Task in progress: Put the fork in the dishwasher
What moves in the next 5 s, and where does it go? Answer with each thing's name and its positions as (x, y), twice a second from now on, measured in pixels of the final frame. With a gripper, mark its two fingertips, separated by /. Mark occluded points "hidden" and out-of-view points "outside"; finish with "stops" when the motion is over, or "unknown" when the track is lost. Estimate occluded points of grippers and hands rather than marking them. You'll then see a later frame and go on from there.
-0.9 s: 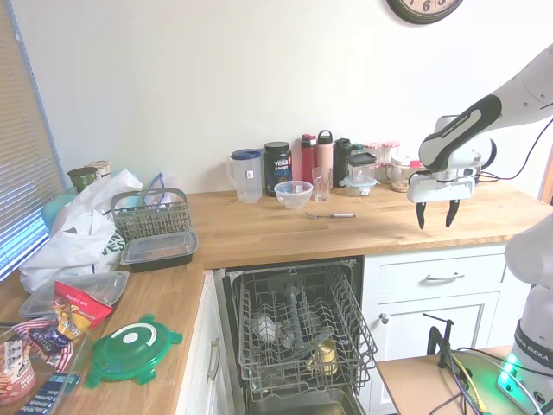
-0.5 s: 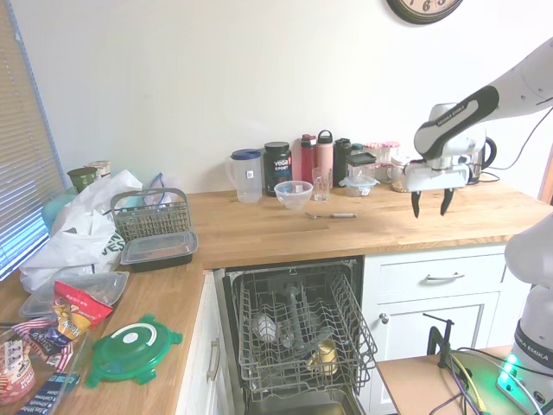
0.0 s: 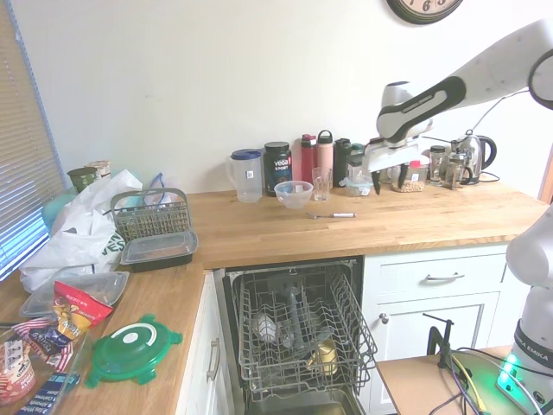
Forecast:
metal fork with white handle: (332, 215) (332, 215) (332, 215) (332, 215) (332, 215) (332, 215) (332, 215) (335, 214) (338, 210) (336, 207) (331, 232)
robot gripper: (378, 195)/(399, 188) (340, 207)/(358, 201) (334, 209)/(352, 203) (337, 219)/(353, 213) (336, 220)/(353, 214) (338, 220)/(351, 214) (339, 220)/(348, 215) (341, 218)/(345, 216) (343, 215)/(347, 214) (340, 214)/(345, 211) (334, 239)/(339, 237)

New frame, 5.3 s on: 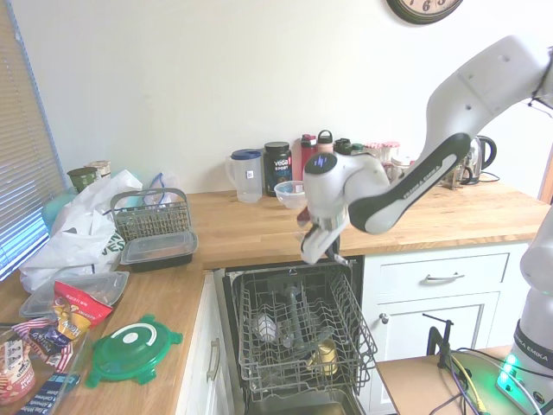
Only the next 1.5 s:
metal fork with white handle: (328, 252) (321, 273) (313, 294) (308, 308)
robot gripper: (332, 260)/(336, 258) (324, 280)/(328, 277) (316, 300)/(321, 297) (311, 313)/(315, 310)

